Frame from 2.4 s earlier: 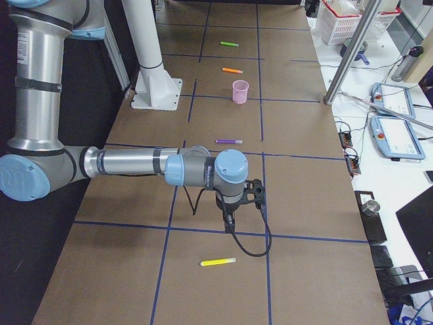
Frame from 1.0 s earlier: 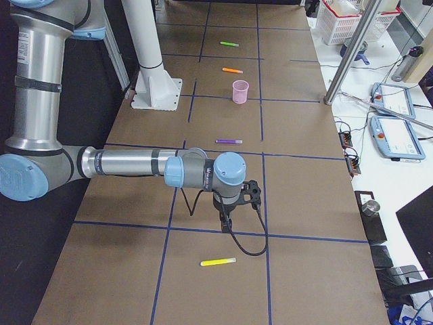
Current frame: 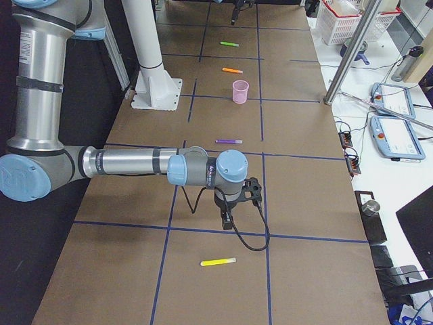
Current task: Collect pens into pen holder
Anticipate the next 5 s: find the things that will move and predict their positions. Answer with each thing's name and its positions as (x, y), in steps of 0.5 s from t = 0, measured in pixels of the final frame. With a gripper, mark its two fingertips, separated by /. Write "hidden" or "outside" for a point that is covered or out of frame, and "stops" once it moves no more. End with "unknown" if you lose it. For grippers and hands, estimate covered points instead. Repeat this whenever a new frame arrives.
green pen: (229, 44) (229, 44) (229, 44) (230, 44) (230, 43) (231, 43) (235, 49) (239, 57) (242, 65) (242, 72) (243, 79)
robot's left gripper: (234, 21)/(231, 26) (233, 35)/(229, 41) (233, 40)/(229, 46) (233, 42)/(229, 48) (232, 45)/(230, 47) (233, 45)/(232, 46) (238, 44)/(237, 45) (246, 49)/(245, 50) (245, 66)/(243, 67) (247, 74)/(246, 75) (248, 79)/(247, 81)

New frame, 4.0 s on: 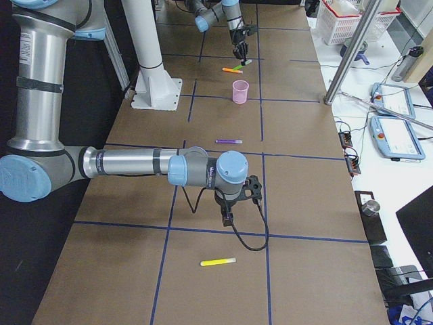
green pen: (242, 65) (242, 72) (243, 78) (243, 85) (242, 88) stops
yellow pen: (218, 262) (218, 262) (218, 262) (218, 262) (218, 262) (218, 262) (218, 262) (218, 262) (218, 261) (217, 261) (223, 254)
robot's left gripper: (245, 65)/(244, 66) (247, 74)/(246, 75) (248, 79)/(247, 81) (248, 75)/(245, 81) (251, 66)/(248, 72) (251, 61)/(249, 66) stops
robot's right gripper: (222, 197)/(226, 220) (222, 197)/(225, 220) (222, 196)/(224, 219) (221, 199)/(223, 223) (224, 212)/(226, 236) (224, 238)/(225, 262) (222, 246)/(222, 268) (226, 247)/(226, 263) (224, 250)/(225, 266) (223, 254)/(223, 263) (224, 255)/(225, 259)

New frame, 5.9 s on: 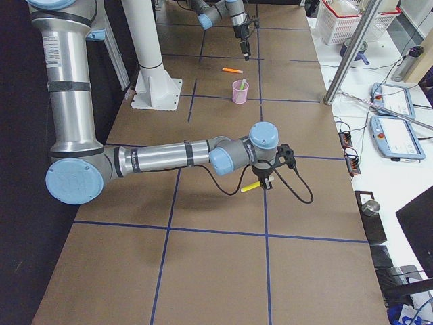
yellow pen: (257, 184) (261, 136) (257, 107) (252, 85) (250, 83) (247, 81) hidden hidden hidden hidden hidden
robot's left gripper: (248, 57)/(247, 61) (248, 56)/(247, 61) (249, 56)/(248, 60) (251, 54)/(250, 59) (251, 54)/(250, 58) (251, 53)/(250, 58) (251, 53)/(250, 58) (246, 56)/(245, 61) (241, 57)/(238, 63) (237, 59)/(235, 65) (236, 63)/(235, 70)
robot's right gripper: (261, 182)/(262, 186) (264, 133)/(266, 136) (261, 102)/(263, 105) (254, 80)/(255, 83) (250, 75)/(250, 78) (250, 76)/(251, 78) (247, 75)/(249, 82) (246, 72)/(249, 87) (249, 83)/(251, 99) (250, 96)/(250, 112) (248, 99)/(248, 115)

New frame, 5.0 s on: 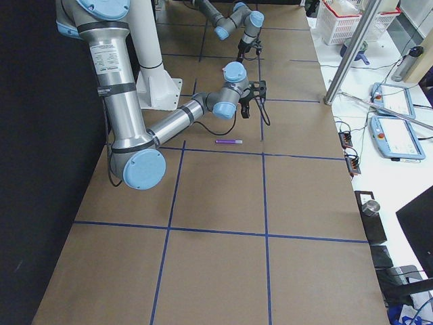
orange pen: hidden (233, 70) (233, 70) (233, 70) (233, 70) (234, 70) (240, 66) (246, 62) (247, 67) (246, 73) (246, 75)
robot's left gripper: (236, 63)/(235, 70) (237, 65)/(234, 71) (235, 68)/(232, 73) (234, 69)/(232, 73) (234, 70)/(232, 74) (233, 71)/(232, 73) (236, 70)/(236, 72) (244, 63)/(244, 65) (247, 68)/(247, 69) (245, 74)/(245, 76) (246, 78)/(246, 79)

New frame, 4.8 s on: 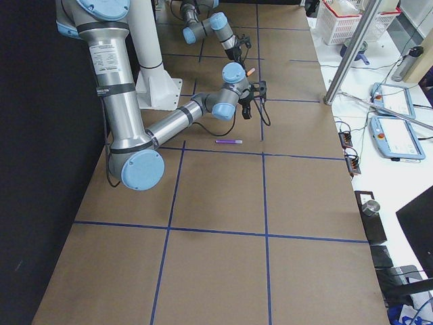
orange pen: (246, 75) hidden hidden hidden hidden hidden (240, 89) (240, 89) hidden hidden hidden
purple pen: (229, 142) (229, 142) (229, 142) (229, 142) (229, 142) (229, 142) (229, 142) (229, 142) (230, 137) (231, 132) (232, 127)
robot's left gripper: (246, 77)/(246, 78) (247, 78)/(247, 81) (246, 72)/(246, 78) (250, 61)/(250, 66) (252, 57)/(253, 61) stops
robot's right gripper: (250, 100)/(250, 117) (247, 106)/(246, 123) (245, 110)/(243, 127) (241, 120)/(238, 134) (235, 130)/(232, 142) (232, 136)/(231, 144) (232, 139)/(232, 147) (234, 137)/(234, 144) (234, 139)/(234, 146) (232, 140)/(232, 142) (236, 126)/(236, 129)

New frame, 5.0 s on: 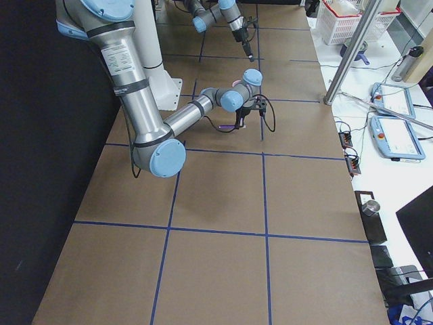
purple pen: (232, 127) (239, 103) (242, 89) (244, 80) (245, 74) (245, 76) (243, 82) (241, 87) stops
robot's left gripper: (251, 57)/(252, 62) (251, 57)/(252, 62) (249, 58)/(249, 62) (249, 57)/(248, 63) (249, 57)/(249, 63) (249, 57)/(249, 63) (249, 57)/(249, 62) (250, 55)/(250, 61) (255, 44)/(254, 49) (259, 31)/(256, 37) (263, 10)/(258, 17)
robot's right gripper: (236, 126)/(236, 129) (243, 99)/(244, 102) (248, 81)/(248, 83) (247, 71)/(248, 73) (248, 70)/(249, 72) (247, 72)/(248, 74) (246, 67)/(247, 76) (250, 62)/(252, 71) (261, 78)/(263, 89) (264, 107)/(266, 118) (257, 147)/(257, 161)

